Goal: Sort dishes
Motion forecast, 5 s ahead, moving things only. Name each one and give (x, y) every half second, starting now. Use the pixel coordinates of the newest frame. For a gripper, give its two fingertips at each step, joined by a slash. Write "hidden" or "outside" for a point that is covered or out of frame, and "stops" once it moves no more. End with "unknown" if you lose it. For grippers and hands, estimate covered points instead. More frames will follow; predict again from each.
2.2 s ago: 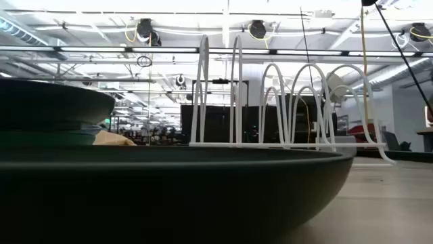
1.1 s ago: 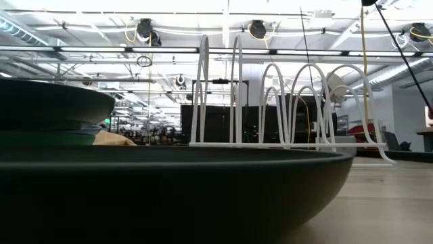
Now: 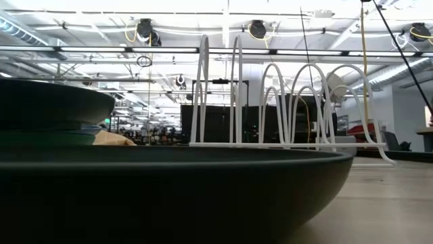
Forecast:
dark gray plate: (30, 104) (30, 104) (30, 104) (30, 104) (30, 104) (30, 104) (30, 104) (28, 111) (27, 114) (35, 116) (68, 86)
black plate: (152, 195) (152, 195) (152, 195) (152, 195) (152, 195) (152, 195) (152, 195) (152, 195) (152, 195) (152, 195) (167, 196)
blue plate: (7, 141) (7, 141) (7, 141) (7, 141) (7, 141) (7, 141) (7, 141) (7, 143) (7, 143) (15, 143) (28, 140)
green plate: (5, 153) (5, 153) (5, 153) (5, 153) (5, 153) (5, 153) (5, 153) (5, 153) (5, 153) (14, 154) (26, 153)
robot's left gripper: outside (125, 4)/(124, 1) (118, 63)/(116, 60) (120, 46)/(118, 43) (116, 53)/(113, 49) (130, 59)/(120, 46) (131, 97)/(112, 88) (126, 125)/(102, 116) (113, 128)/(85, 118) (106, 127)/(99, 126) (140, 77)/(139, 77)
robot's right gripper: outside (334, 12)/(334, 12) (327, 27)/(327, 27) (327, 21)/(327, 21) (327, 16)/(327, 16) (327, 15)/(327, 15) (327, 15)/(327, 15) (327, 22)/(327, 22) stops

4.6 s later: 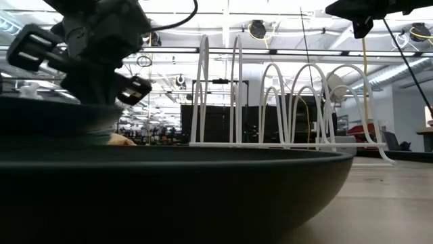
dark gray plate: (37, 117) (76, 78) (177, 0) (245, 0) (267, 0) (269, 0) (269, 0) (269, 0) (277, 0) (291, 0) (315, 16)
black plate: (152, 195) (170, 197) stops
blue plate: (17, 143) (30, 140) stops
green plate: (16, 155) (28, 153) stops
robot's left gripper: (108, 123)/(106, 122) (147, 59)/(146, 59) outside outside outside outside outside outside outside outside outside
robot's right gripper: (327, 23)/(327, 23) (327, 23)/(327, 23) (327, 22)/(327, 22) outside outside outside outside outside outside outside outside

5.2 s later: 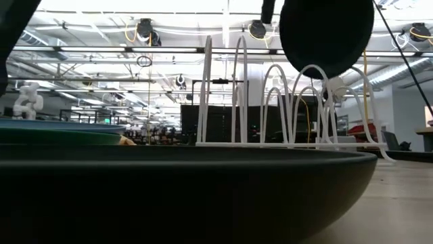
dark gray plate: (327, 26) (317, 46) (316, 44) (316, 42) (316, 41) (317, 41) (304, 24) (303, 0) (304, 15) (305, 30) (304, 42)
white wire dish rack: (289, 110) (275, 110) (264, 109) (264, 108) (265, 108) (265, 108) (276, 108) (276, 108) (266, 108) (255, 107) (247, 106)
robot's left gripper: outside outside outside outside outside outside outside outside outside outside (303, 6)/(302, 7)

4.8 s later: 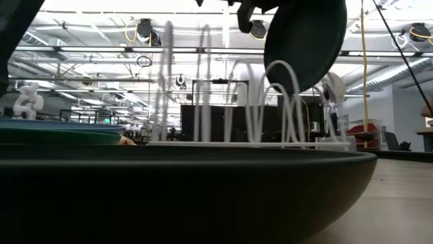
dark gray plate: (305, 39) (302, 47) (299, 57) (292, 72) (289, 89) (291, 108) stops
robot's left gripper: outside (303, 8)/(301, 11) (304, 6)/(300, 13) (299, 23)/(295, 32) (296, 32)/(291, 41) (295, 32)/(290, 41) outside (155, 3)/outside (228, 50)/(218, 41) (263, 136)/(256, 138) (268, 154)/(259, 155)

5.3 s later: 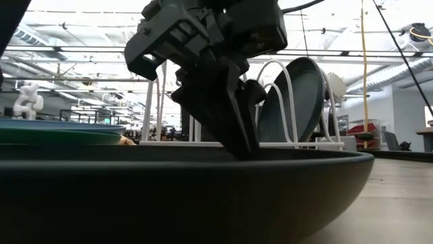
black plate: (168, 197) (168, 197) (169, 180) (214, 120) (258, 60) (303, 0) (279, 0) (266, 15) (261, 40) (255, 63) (248, 80)
robot's left gripper: (257, 158)/(245, 157) (250, 168)/(235, 168) (252, 174)/(230, 180) (251, 171)/(249, 171) (303, 28)/(303, 28) outside outside (263, 6)/(263, 6) (266, 26)/(265, 27) (261, 43)/(260, 44) (265, 41)/(263, 43)

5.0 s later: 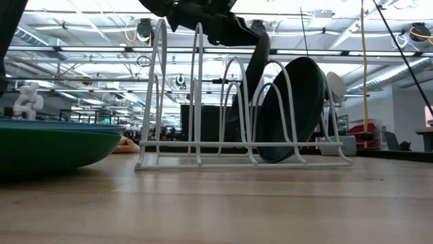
dark gray plate: (291, 110) (292, 110) (292, 110) (289, 109) (278, 107) (278, 107) (278, 107) (278, 107) (278, 107) (283, 108) (289, 108)
black plate: (248, 80) (249, 80) (251, 103) (244, 112) (231, 110) (231, 110) (231, 110) (231, 110) (231, 110) (235, 111) (241, 111)
blue plate: (30, 142) (30, 142) (30, 142) (27, 142) (12, 142) (12, 142) (12, 142) (12, 142) (12, 142) (23, 131) (36, 118)
green plate: (28, 153) (28, 153) (28, 153) (25, 153) (12, 152) (12, 152) (12, 152) (12, 152) (12, 152) (20, 140) (30, 124)
white wire dish rack: (241, 106) (242, 106) (241, 106) (236, 105) (216, 103) (216, 103) (216, 103) (216, 103) (216, 103) (224, 103) (234, 103)
robot's left gripper: (265, 41)/(263, 43) (271, 41)/(269, 44) (260, 55)/(257, 62) (255, 44)/(251, 54) outside outside outside outside outside outside outside

